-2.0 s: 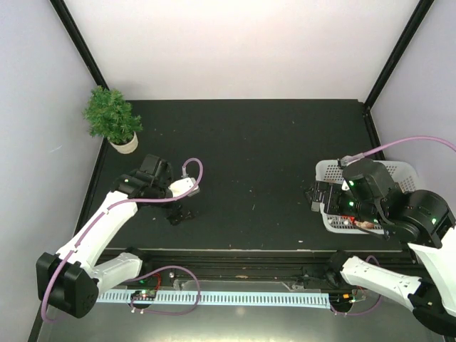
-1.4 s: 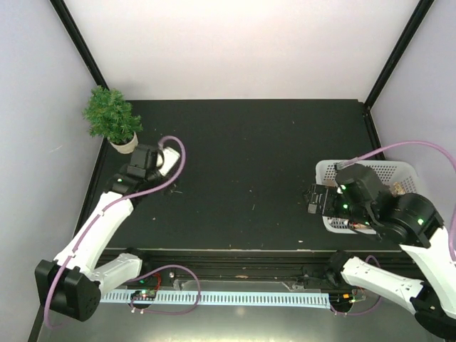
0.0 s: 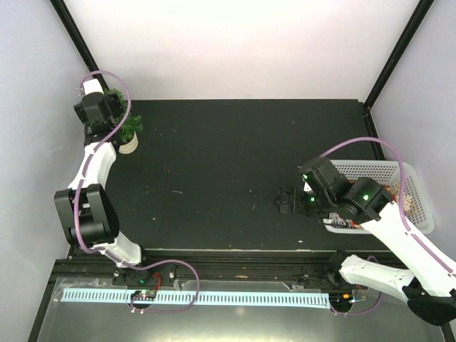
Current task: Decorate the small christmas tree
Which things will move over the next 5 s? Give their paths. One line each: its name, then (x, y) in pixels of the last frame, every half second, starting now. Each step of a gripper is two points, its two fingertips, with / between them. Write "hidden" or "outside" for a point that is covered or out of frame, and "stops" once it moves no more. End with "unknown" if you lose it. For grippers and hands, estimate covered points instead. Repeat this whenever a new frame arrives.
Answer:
small potted christmas tree: (115, 119) (117, 119) (123, 117) (154, 126) (204, 148) (223, 151) (224, 141) (226, 127) (224, 123) (221, 121) (219, 122)
left gripper: (118, 98)/(114, 103) (118, 101)/(114, 106) (119, 102)/(116, 107) (148, 110)/(146, 114) (201, 123)/(199, 127) (221, 125)/(219, 128) (223, 114)/(222, 117) (225, 99)/(223, 102) (223, 95)/(222, 98) (220, 94)/(219, 98) (211, 91)/(216, 100)
right gripper: (274, 199)/(276, 207) (270, 201)/(272, 208) (268, 202)/(270, 209) (271, 206)/(274, 213) (278, 212)/(281, 218) (282, 214)/(285, 221) stops

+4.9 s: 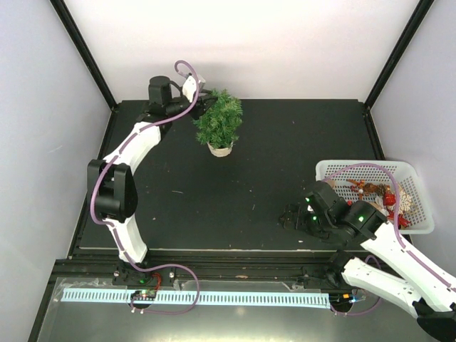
white plastic basket of ornaments: (374, 197) (374, 197) (374, 197) (369, 197) (364, 197) (318, 202) (300, 204) stops
string lights with clear battery box: hidden hidden (346, 213) (339, 212) (332, 211) (292, 216) (276, 219) stops
left gripper: (214, 91)/(217, 99) (195, 87)/(210, 105) (177, 104)/(188, 129) (174, 122)/(186, 146) (172, 140)/(183, 164) (170, 145)/(182, 168) stops
right gripper: (279, 218)/(281, 224) (284, 204)/(286, 211) (303, 191)/(304, 199) (297, 187)/(298, 196) (290, 184)/(291, 192) (252, 195)/(255, 203) (223, 199)/(225, 207) (228, 192)/(232, 199) (243, 182)/(247, 188) (258, 172)/(263, 178) (269, 161)/(275, 168)

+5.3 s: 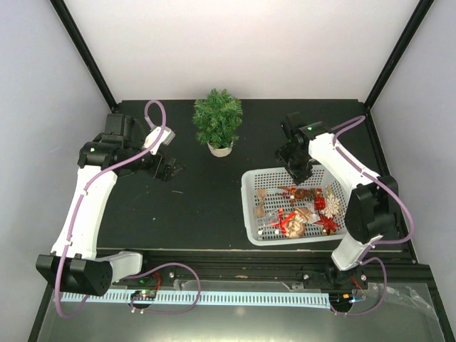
white plastic basket of ornaments: (297, 204) (297, 204) (300, 203) (305, 200) (310, 194) (311, 187) stops
string lights with clear battery box: (274, 219) (274, 219) (280, 221) (291, 220) (303, 214) (309, 210) (314, 209) (315, 211) stops
left gripper: (173, 145)/(185, 167) (173, 145)/(185, 167) (173, 147)/(184, 169) (172, 148)/(184, 171) (172, 148)/(185, 171) (172, 148)/(185, 171) (173, 140)/(187, 162) (176, 117)/(191, 138) (179, 95)/(195, 115) (193, 83)/(206, 98) (210, 81)/(217, 90)
right gripper: (276, 153)/(283, 161) (274, 154)/(281, 162) (273, 156)/(280, 163) (273, 156)/(278, 164) (269, 159)/(274, 167) (266, 168)/(271, 175) (267, 176)/(271, 183) (265, 179)/(269, 186) (263, 181)/(268, 189) (264, 180)/(268, 189) (267, 181)/(270, 189)

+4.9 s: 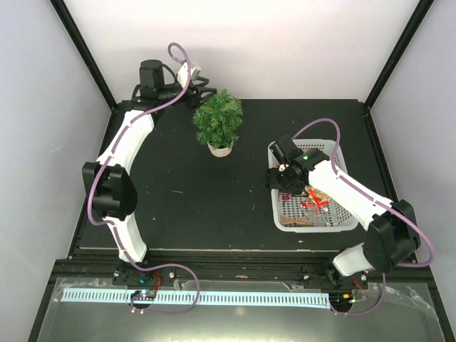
small potted christmas tree: (218, 122) (218, 122) (217, 121) (220, 132) (225, 163) (225, 184) (223, 195) stops
left gripper: (209, 81)/(217, 90) (214, 82)/(221, 90) (218, 86)/(218, 88) (222, 97)/(221, 100) (229, 129)/(228, 132) (230, 152)/(229, 155) (228, 164)/(228, 167) (223, 166)/(224, 173) (210, 149)/(219, 168) (189, 129)/(205, 158) (173, 138)/(184, 164)
right gripper: (267, 180)/(270, 188) (268, 184)/(271, 192) (268, 187)/(271, 195) (269, 189)/(272, 196) (271, 191)/(274, 199) (273, 194)/(276, 202) (274, 196)/(276, 204) (274, 196)/(276, 204) (276, 190)/(279, 198) (286, 176)/(290, 183) (296, 172)/(301, 177)

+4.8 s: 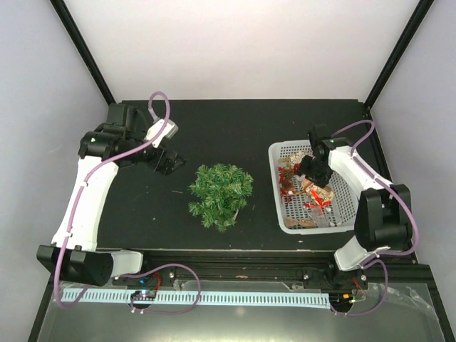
string lights with clear battery box: (317, 213) (317, 213) (314, 192) (309, 166) (316, 153) (315, 133) (314, 113) (320, 103) (324, 104) (325, 105) (321, 103)
left gripper: (175, 135)/(186, 162) (169, 144)/(181, 169) (164, 135)/(179, 161) (158, 122)/(178, 151) (178, 123)/(195, 152) (215, 123)/(228, 152) (252, 123)/(260, 152) (281, 131)/(286, 160) (301, 136)/(306, 163) (309, 138)/(314, 159) (314, 143)/(316, 152)
right gripper: (297, 171)/(302, 176) (295, 174)/(300, 179) (303, 159)/(306, 163) (312, 140)/(314, 142) (320, 119)/(321, 121) (328, 73)/(329, 75) (336, 27)/(337, 30) (346, 9)/(346, 12) (351, 8)/(351, 11) (351, 13)/(351, 16) (348, 16)/(348, 19)

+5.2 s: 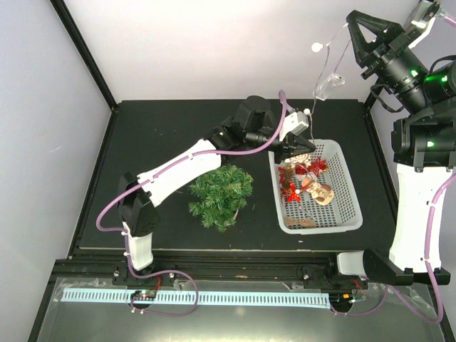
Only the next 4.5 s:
string lights with clear battery box: (318, 101) (302, 101) (282, 112) (270, 136) (263, 145) (262, 145) (260, 146) (254, 146) stops
left gripper: (316, 146)/(316, 149) (281, 132)/(281, 135) (242, 146)/(242, 149) (212, 171)/(212, 173) (202, 183)/(202, 186) (195, 174)/(196, 177) (189, 166)/(189, 168) (186, 168)/(187, 170) (180, 168)/(181, 170) (179, 170)/(180, 172)
right gripper: (347, 17)/(347, 20) (345, 25)/(345, 28) (339, 47)/(339, 49) (334, 70)/(334, 73) (328, 86)/(328, 89) (325, 90)/(325, 93) (321, 95)/(322, 98) (316, 97)/(317, 100) (314, 96)/(315, 99) (312, 96)/(312, 99)

